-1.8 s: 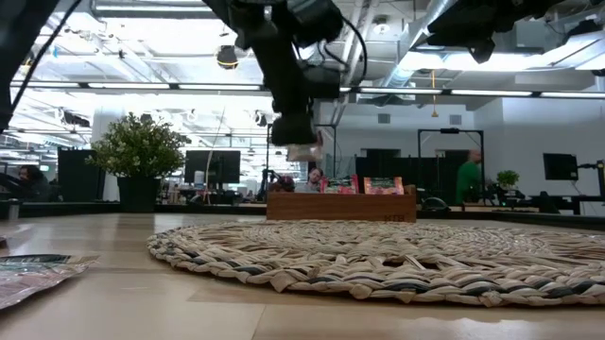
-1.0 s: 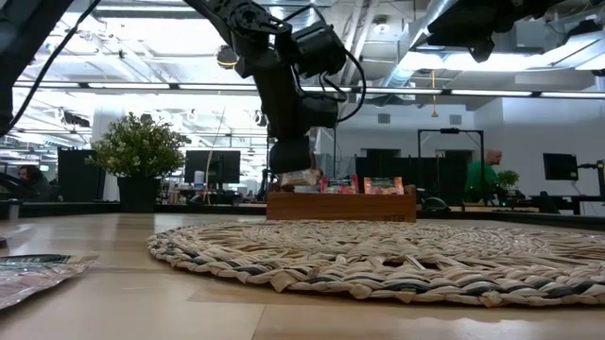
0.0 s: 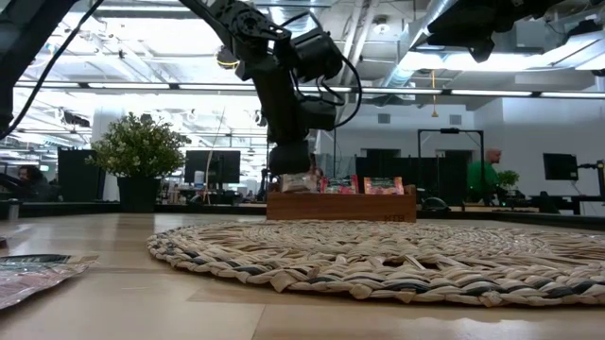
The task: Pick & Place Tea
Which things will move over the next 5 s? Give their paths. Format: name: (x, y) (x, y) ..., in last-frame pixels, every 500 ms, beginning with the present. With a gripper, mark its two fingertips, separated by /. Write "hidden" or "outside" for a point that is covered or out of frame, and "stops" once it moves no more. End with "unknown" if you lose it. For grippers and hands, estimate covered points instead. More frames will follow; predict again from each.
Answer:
beige tea packet: (299, 183) (299, 191) (300, 198) stops
robot's left gripper: (300, 168)/(300, 169) (300, 165)/(300, 171) (301, 164)/(300, 173) (287, 130)/(285, 143) (231, 98)/(232, 95) (113, 109)/(104, 101) outside outside outside outside outside
robot's right gripper: (428, 31)/(426, 40) (428, 30)/(426, 40) (428, 30)/(426, 40) (428, 30)/(426, 40) (430, 30)/(428, 41) (437, 19)/(433, 30) (447, 9)/(440, 21) (480, 5)/(472, 18) outside/(503, 7) (512, 11)/(501, 26) (511, 9)/(501, 25)

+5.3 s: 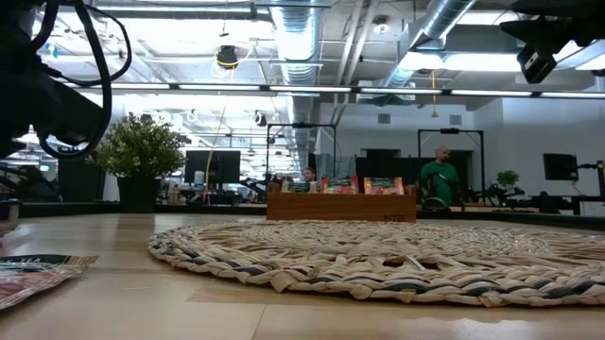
beige tea packet: (2, 228) (74, 154) (161, 92) (284, 93) (304, 149) (301, 174) (298, 188) (297, 192) (298, 194) (298, 195) (298, 199)
robot's left gripper: outside outside (170, 81)/(170, 81) (287, 81)/(287, 81) (309, 143)/(309, 143) (304, 156)/(304, 156) (298, 167)/(298, 167) (300, 171)/(300, 171) (299, 170)/(299, 170) (299, 166)/(299, 174) (293, 135)/(292, 146)
robot's right gripper: (511, 10)/(501, 26) (511, 10)/(501, 26) (510, 11)/(500, 27) (508, 14)/(499, 30) (505, 18)/(497, 33) stops

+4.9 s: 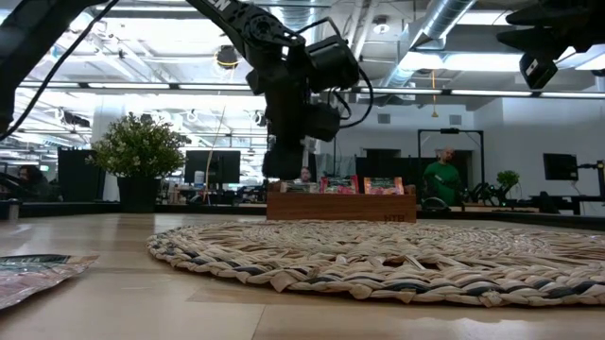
beige tea packet: (26, 276) (26, 276) (26, 276) (26, 276) (29, 274) (43, 264) (58, 254) (68, 252) (72, 260) (72, 260) (66, 250)
robot's left gripper: (293, 148)/(292, 159) (298, 89)/(299, 98) (197, 47)/(197, 32) (108, 111)/(99, 92) (48, 168)/(22, 147) (14, 265)/outside (40, 267)/(22, 274) (79, 246)/(72, 255) (99, 200)/(90, 203) (71, 221)/(68, 224) (33, 272)/(30, 282)

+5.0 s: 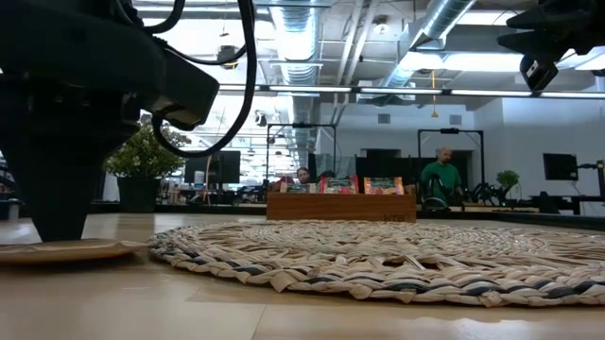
beige tea packet: (66, 250) (57, 246) (154, 184) (251, 121) (292, 116) (295, 149) (297, 170) (296, 182) (296, 189) (296, 192) (298, 197)
robot's left gripper: (33, 272)/(30, 282) (31, 275)/(27, 280) (82, 180)/(82, 180) (259, 74)/(259, 74) (292, 102)/(292, 102) (296, 140)/(296, 140) (301, 155)/(301, 155) (295, 166)/(295, 166) (297, 170)/(297, 170) (297, 170)/(297, 170) (299, 162)/(297, 172)

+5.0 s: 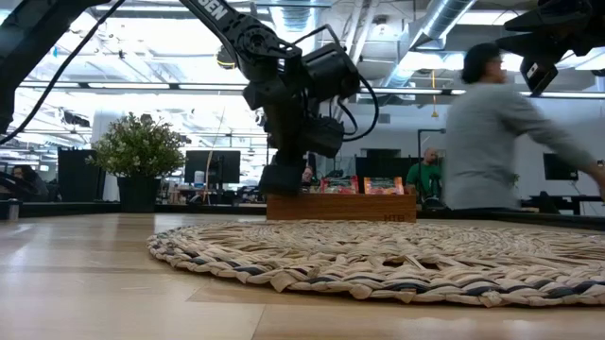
beige tea packet: hidden hidden hidden hidden hidden hidden hidden hidden (601, 231) (542, 170) (405, 68)
robot's left gripper: (299, 162)/(297, 172) (313, 86)/(313, 97) (215, 74)/(221, 77) (141, 135)/(148, 136) (154, 146)/(156, 149) (160, 164)/(161, 168) (161, 145)/(162, 147) (160, 143)/(162, 144) (161, 143)/(163, 144) (178, 136)/(180, 135) (242, 80)/(247, 67)
robot's right gripper: (504, 29)/(496, 43) (506, 31)/(498, 45) (520, 16)/(508, 33) (572, 62)/(562, 74) outside/(602, 141) outside outside outside outside (557, 173)/(557, 173) (415, 75)/(415, 75)

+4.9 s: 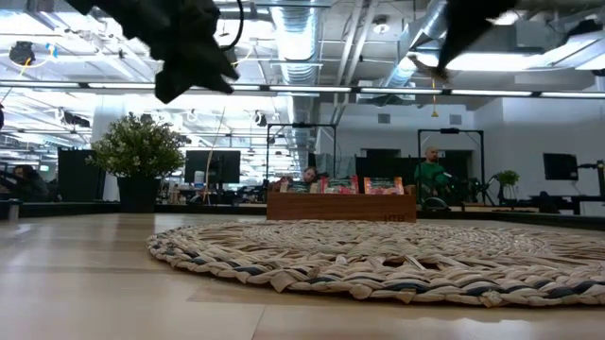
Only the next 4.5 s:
beige tea packet: (428, 70) (314, 59) (303, 50) (293, 41) (287, 37) (285, 38) (281, 39) (275, 61) (286, 93) (308, 123)
robot's left gripper: (233, 91)/(237, 80) (261, 49)/(265, 33) (269, 34)/(272, 18) (273, 23)/(277, 7) (280, 34)/(285, 18) (280, 37)/(285, 23) (281, 39)/(281, 37) (283, 52)/(283, 52) (277, 71)/(277, 71) (313, 100)/(313, 100)
robot's right gripper: (440, 78)/(440, 78) (326, 62)/(326, 62) (293, 33)/(293, 33) (298, 38)/(298, 38) (297, 43)/(297, 43) (294, 43)/(294, 43) (294, 43)/(294, 43) (294, 43)/(294, 43) (371, 71)/(368, 67) (432, 15)/(431, 19)

